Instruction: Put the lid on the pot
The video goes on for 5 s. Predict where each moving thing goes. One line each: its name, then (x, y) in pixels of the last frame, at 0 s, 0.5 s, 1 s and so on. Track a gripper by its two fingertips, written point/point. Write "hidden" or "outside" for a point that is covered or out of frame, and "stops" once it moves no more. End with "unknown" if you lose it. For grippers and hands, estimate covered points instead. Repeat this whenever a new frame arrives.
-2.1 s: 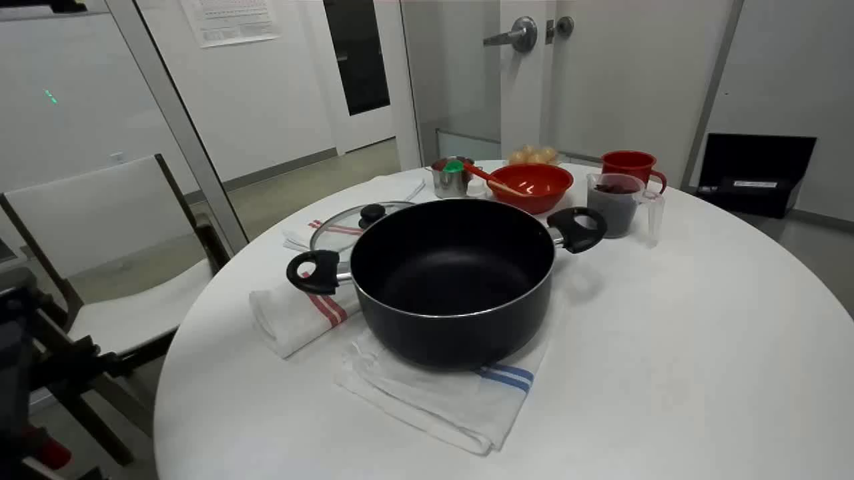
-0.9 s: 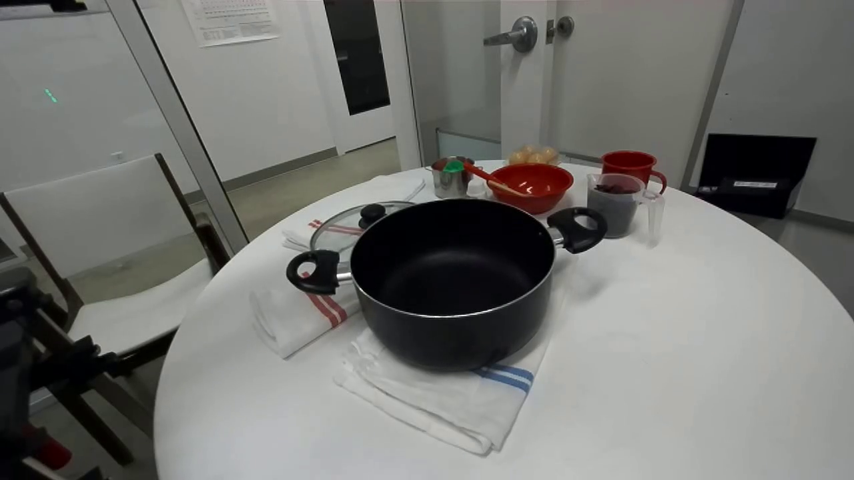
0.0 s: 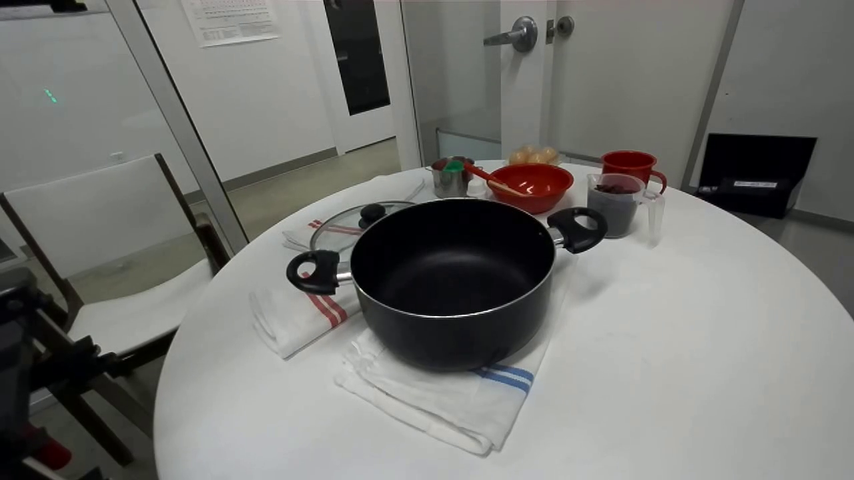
gripper: outside/(343, 6) (413, 62)/(352, 73) (393, 118)/(339, 124) (382, 167)/(332, 168) (392, 190)/(344, 191) (399, 204)/(352, 204) (397, 215)/(351, 215) (399, 218)/(353, 218) (391, 220)/(362, 220) (389, 218)/(364, 218) (387, 207)/(361, 208)

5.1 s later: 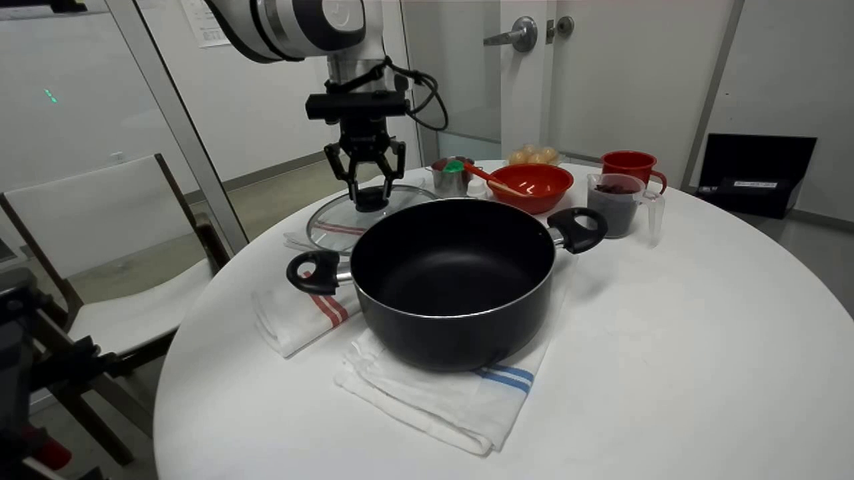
glass lid with black knob: (375, 220) (372, 198) (370, 176) (390, 185) (408, 200) (424, 218) (439, 235) (446, 248) (452, 251) stops
gripper: (385, 202)/(359, 203) (376, 177)/(349, 180) (378, 154)/(351, 158) (403, 152)/(374, 156) (419, 176)/(388, 175) (440, 196)/(408, 190) (451, 208)/(419, 200) (458, 221)/(426, 209) (465, 225)/(433, 214) (465, 227)/(433, 215) (474, 221)/(424, 202)

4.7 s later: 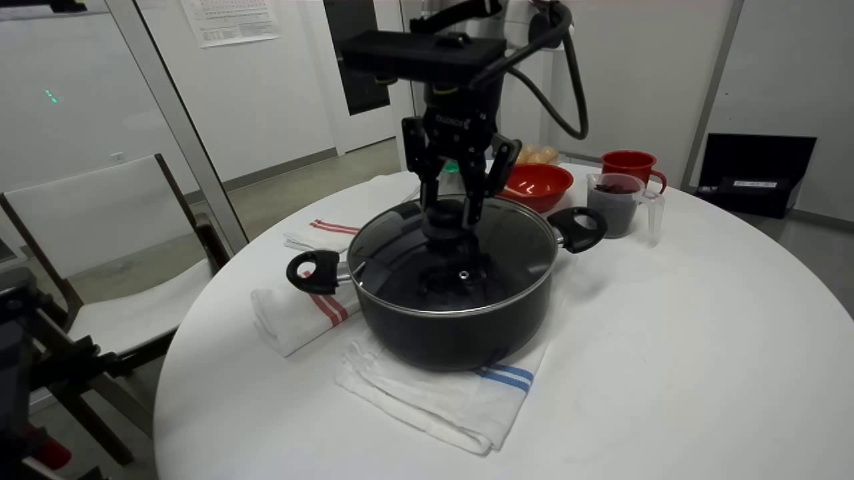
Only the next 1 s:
gripper: (467, 226)/(432, 213) (477, 217)/(419, 195) (472, 202)/(415, 182)

